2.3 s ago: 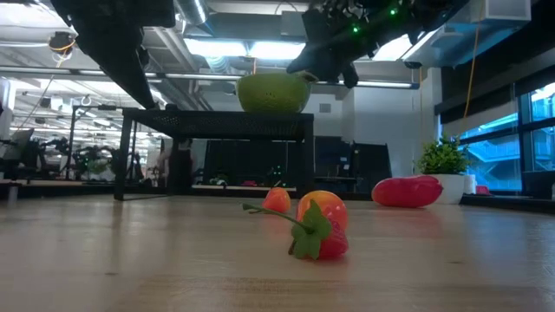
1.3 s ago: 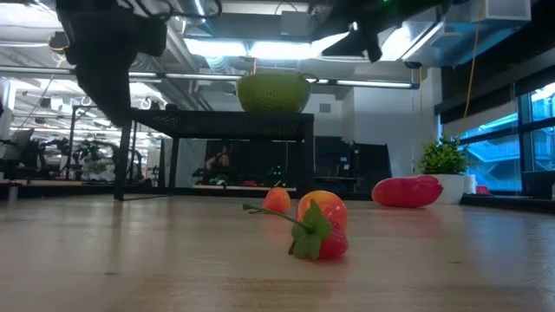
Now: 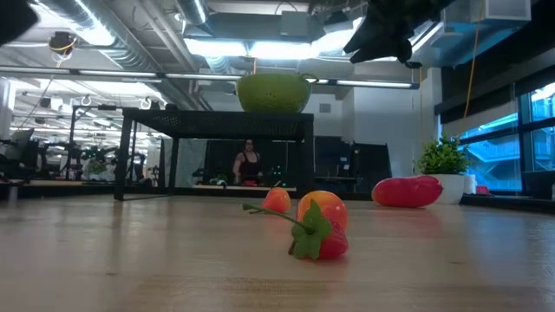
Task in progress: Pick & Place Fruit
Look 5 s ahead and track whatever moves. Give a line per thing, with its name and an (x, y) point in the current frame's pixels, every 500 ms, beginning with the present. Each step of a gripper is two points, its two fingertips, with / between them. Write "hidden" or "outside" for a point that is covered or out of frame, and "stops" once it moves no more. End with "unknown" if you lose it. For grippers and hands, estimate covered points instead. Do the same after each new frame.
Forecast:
red-orange toy fruit: hidden hidden hidden hidden hidden hidden hidden hidden (7, 126) (119, 109) (201, 91)
robot's left gripper: outside outside outside outside outside outside outside outside outside (123, 135)/(136, 122) (209, 110)/(220, 92)
robot's right gripper: (345, 52)/(350, 62) (345, 53)/(350, 61) (345, 52)/(350, 62) (345, 52)/(351, 62) (345, 50)/(350, 59) (345, 50)/(350, 59) (345, 50)/(350, 60) (346, 51)/(351, 60) (353, 54)/(356, 62) (359, 61)/(361, 68) (356, 77)/(357, 82)

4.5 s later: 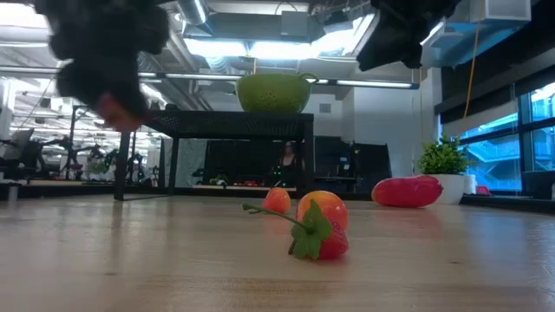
red-orange toy fruit: (119, 109) (201, 91) (253, 65) (264, 38) (263, 38) hidden hidden hidden hidden hidden hidden
robot's left gripper: (123, 135)/(136, 122) (209, 110)/(220, 92) (263, 78)/(272, 60) (274, 52)/(282, 39) (269, 40)/(278, 31) (258, 67)/(268, 62) (260, 78)/(270, 73) (262, 87)/(272, 83) (259, 87)/(273, 82) (253, 68)/(267, 59) (234, 53)/(245, 44)
robot's right gripper: (359, 61)/(361, 68) (356, 77)/(357, 82) (362, 67)/(363, 72) (364, 63)/(364, 67) (357, 59)/(358, 62) (355, 57)/(356, 60) (355, 57)/(356, 60) (355, 56)/(356, 59) (355, 56)/(356, 59) (352, 52)/(353, 57) (329, 59)/(329, 64)

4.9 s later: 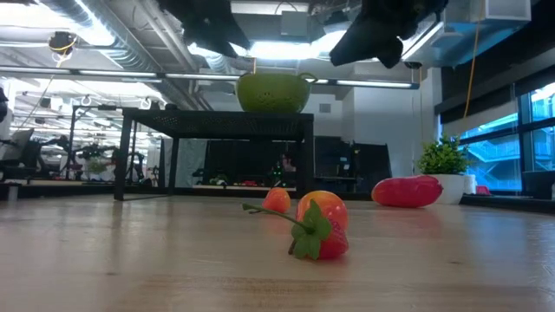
robot's left gripper: (239, 57)/(250, 49) (208, 65)/(214, 54) (172, 86)/(171, 77) (132, 125)/(129, 119) (122, 140)/(115, 131) stops
robot's right gripper: (334, 58)/(335, 63) (312, 73)/(312, 76) (310, 99)/(308, 105) (298, 97)/(296, 104) (280, 103)/(282, 108) (273, 149)/(276, 148) (272, 182)/(275, 178) (270, 210)/(272, 203) (266, 205)/(269, 201) (269, 207)/(270, 204) (273, 211)/(274, 208)

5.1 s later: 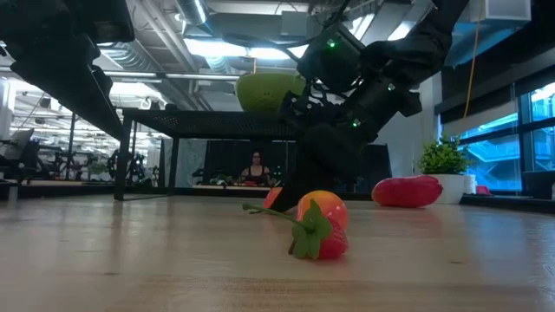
red-orange toy pear: (277, 202) (277, 202) (271, 174) (264, 138) (253, 86) (243, 36) (247, 29) (267, 27) hidden hidden hidden
robot's right gripper: (273, 211)/(274, 209) (274, 211)/(274, 209) (274, 211)/(274, 210) (269, 177)/(268, 179) (249, 90)/(248, 100) (235, 33)/(236, 43) (237, 27)/(242, 34) (265, 34)/(272, 38) (277, 66)/(284, 70) (277, 72)/(285, 76) (275, 70)/(287, 77)

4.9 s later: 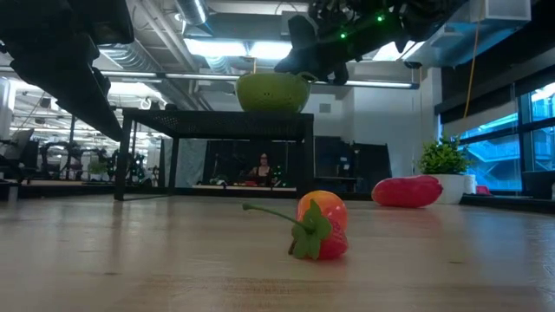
toy strawberry with green stem: (317, 235) (317, 235) (317, 235) (317, 235) (317, 235) (317, 235) (317, 235) (317, 235) (308, 234) stops
robot's left gripper: (122, 140)/(115, 130) (122, 140)/(116, 130) (122, 140)/(116, 130) (130, 134)/(123, 120) (135, 135)/(131, 122) (128, 139)/(125, 122) stops
robot's right gripper: (275, 71)/(287, 78) (282, 48)/(294, 57) (291, 38)/(298, 48) (308, 14)/(306, 28) outside/(314, 17) outside/(304, 43) (354, 106)/(302, 122) (358, 195)/(304, 185) (340, 240)/(293, 218) (337, 239)/(303, 226) (335, 236)/(311, 230)

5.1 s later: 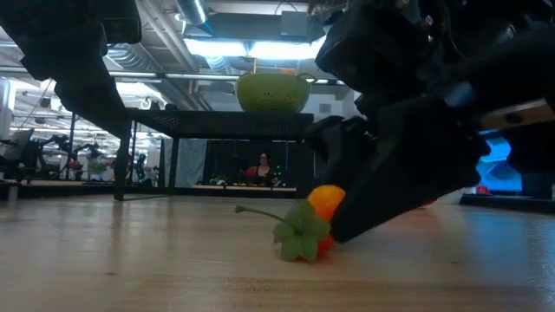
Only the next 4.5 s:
orange-yellow toy pear: (324, 210) (296, 120) (281, 59) hidden hidden hidden hidden hidden hidden hidden
robot's left gripper: (129, 138)/(126, 122) (129, 138)/(126, 122) (129, 138)/(126, 122) (129, 138)/(126, 122) (129, 138)/(127, 122) (129, 138)/(127, 122) (129, 138)/(127, 122) (129, 138)/(126, 122) (129, 138)/(126, 122) (139, 131)/(129, 116)
robot's right gripper: (335, 232)/(312, 227) (303, 133)/(291, 136) (274, 58)/(272, 66) (268, 36)/(271, 42) (268, 39)/(273, 45) (274, 47)/(280, 52) (281, 61)/(287, 66) (280, 81)/(287, 85) (282, 85)/(289, 89) (279, 83)/(289, 90)

